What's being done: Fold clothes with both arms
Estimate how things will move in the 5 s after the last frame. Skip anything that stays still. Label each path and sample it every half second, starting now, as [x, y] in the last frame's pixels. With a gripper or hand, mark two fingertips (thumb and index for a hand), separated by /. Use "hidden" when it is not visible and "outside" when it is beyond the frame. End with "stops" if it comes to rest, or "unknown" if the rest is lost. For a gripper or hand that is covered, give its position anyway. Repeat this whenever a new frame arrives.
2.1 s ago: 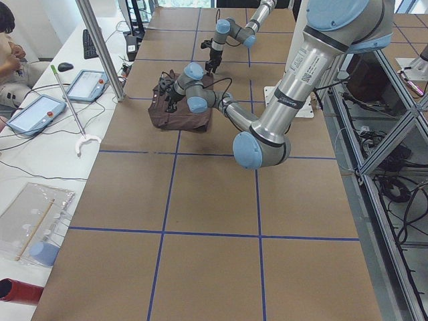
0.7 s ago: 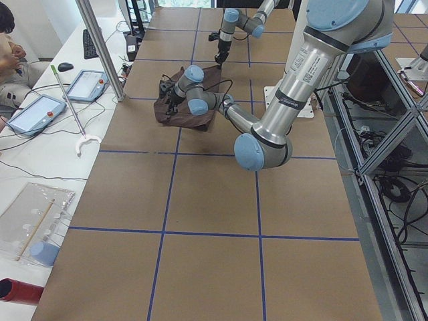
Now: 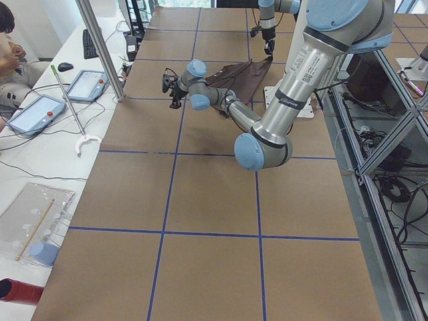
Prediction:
brown cloth garment: [236, 83] [238, 84] [239, 86] [241, 88] [241, 88] [241, 88] [240, 88] [237, 89] [234, 90] [216, 96] [204, 100]
human hand on the right: [15, 49]/[19, 57] [16, 49]/[20, 57] [16, 49]/[20, 57] [16, 49]/[20, 57] [16, 49]/[20, 57] [16, 49]/[20, 57] [16, 50]/[20, 57] [18, 52]/[23, 59] [21, 54]/[25, 61] [24, 56]/[30, 64] [24, 55]/[29, 64]
robot's left gripper: [171, 108]/[171, 97] [182, 99]/[182, 88] [198, 100]/[195, 90] [225, 108]/[222, 99] [230, 113]/[227, 106] [232, 114]/[229, 109] [237, 113]/[234, 109] [239, 114]/[238, 111] [228, 111]/[228, 111] [184, 106]/[184, 106] [156, 103]/[156, 102]
robot's right gripper: [270, 60]/[270, 60] [274, 61]/[276, 59] [245, 58]/[252, 54] [225, 55]/[233, 53] [222, 56]/[230, 54] [221, 57]/[230, 54] [221, 56]/[230, 54] [221, 56]/[229, 54] [220, 56]/[228, 54] [215, 55]/[223, 53] [210, 55]/[219, 54]

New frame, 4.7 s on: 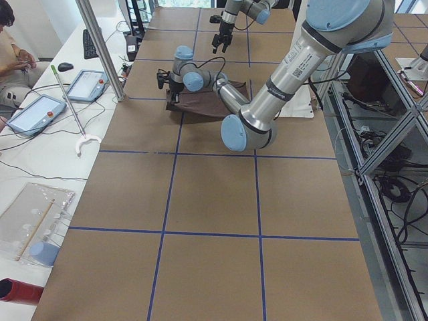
brown cloth garment: [207, 99] [203, 101] [199, 104] [198, 104] [198, 104] [198, 104] [198, 104] [198, 103] [198, 100] stops
human hand on the left: [22, 62]/[28, 66] [21, 60]/[27, 64] [19, 57]/[25, 62] [17, 56]/[23, 62] [14, 55]/[20, 62] [12, 54]/[18, 62] stops
human hand on the right: [25, 57]/[31, 66] [23, 54]/[28, 63] [20, 52]/[25, 60] [18, 50]/[22, 58] [16, 48]/[20, 56] stops
robot's left gripper: [168, 106]/[168, 106] [158, 99]/[158, 93] [178, 93]/[178, 79] [179, 93]/[179, 79] stops
robot's right gripper: [213, 54]/[222, 53] [207, 59]/[216, 58] [208, 78]/[213, 72] [220, 88]/[221, 79] [222, 93]/[223, 82] [222, 95]/[222, 85] [222, 95]/[222, 85] [221, 94]/[222, 83] [221, 86]/[221, 76] [220, 76]/[220, 66] [221, 68]/[220, 58]

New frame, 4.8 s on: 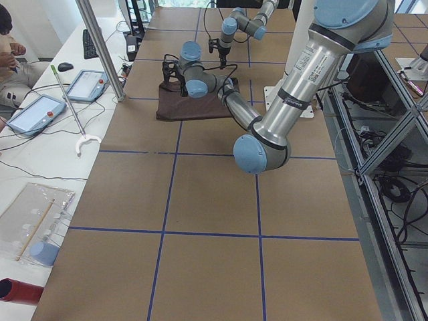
robot's right gripper: [221, 68]/[220, 58] [224, 75]/[222, 65] [227, 84]/[226, 76] [232, 87]/[230, 81] [231, 84]/[231, 84] [230, 79]/[230, 79] [231, 76]/[231, 76] [232, 76]/[232, 75] [232, 76]/[232, 71] [229, 77]/[232, 70] [224, 83]/[231, 79]

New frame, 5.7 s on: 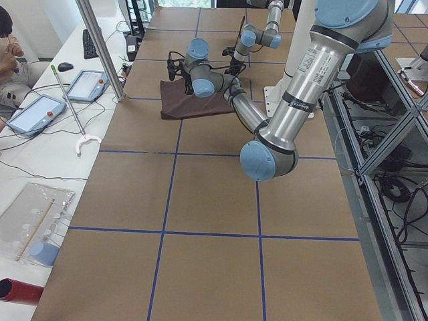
robot's left gripper: [186, 92]/[184, 77] [186, 93]/[184, 78] [186, 94]/[184, 79] [186, 94]/[184, 80] [186, 94]/[184, 80] [187, 96]/[185, 81] [202, 99]/[197, 84] [227, 106]/[219, 94] [241, 112]/[232, 102] [250, 115]/[242, 107] [249, 115]/[245, 112]
robot's right gripper: [224, 82]/[231, 79] [223, 81]/[230, 77] [224, 80]/[231, 76] [225, 80]/[229, 77] [227, 79]/[227, 79] [230, 78]/[230, 77] [234, 77]/[235, 76] stops

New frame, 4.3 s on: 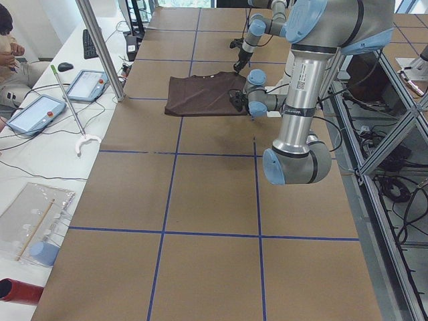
brown cloth garment: [206, 96] [206, 95] [207, 95] [207, 95] [205, 96] [203, 96] [199, 96] [194, 96] [190, 96] stops
robot's left gripper: [247, 115]/[239, 105] [249, 115]/[244, 110] [248, 114]/[247, 112] [251, 102]/[251, 102] [241, 80]/[241, 80] [206, 84]/[206, 84] [187, 94]/[187, 94] [159, 110]/[158, 104] [163, 109]/[161, 97] [169, 104]/[169, 100] [172, 107]/[172, 107]
robot's right gripper: [235, 75]/[235, 75] [235, 75]/[235, 75] [235, 75]/[235, 75] [235, 73]/[236, 73] [234, 60]/[234, 60] [208, 65]/[208, 64] [187, 72]/[188, 72] [163, 74]/[168, 72] [155, 65]/[166, 63] [166, 71]/[174, 69] [171, 80]/[180, 77]

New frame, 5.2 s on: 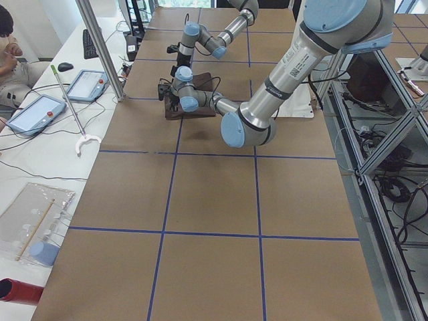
brown cloth garment: [190, 96] [190, 96] [183, 90] [177, 85] stops
robot's left gripper: [171, 110]/[171, 110] [167, 110]/[167, 110] [144, 108]/[144, 108] [130, 107]/[130, 107] [128, 130]/[129, 126] [119, 158]/[131, 141] [116, 174]/[131, 157] [129, 169]/[142, 152] [136, 167]/[147, 148] [141, 169]/[148, 150] [139, 177]/[146, 157]
robot's right gripper: [174, 85]/[182, 82] [175, 90]/[182, 86] [165, 84]/[172, 79] [156, 66]/[163, 61] [163, 40]/[169, 35] [172, 18]/[175, 14] [178, 13]/[180, 8] [180, 15]/[181, 10] [183, 16]/[184, 11] stops

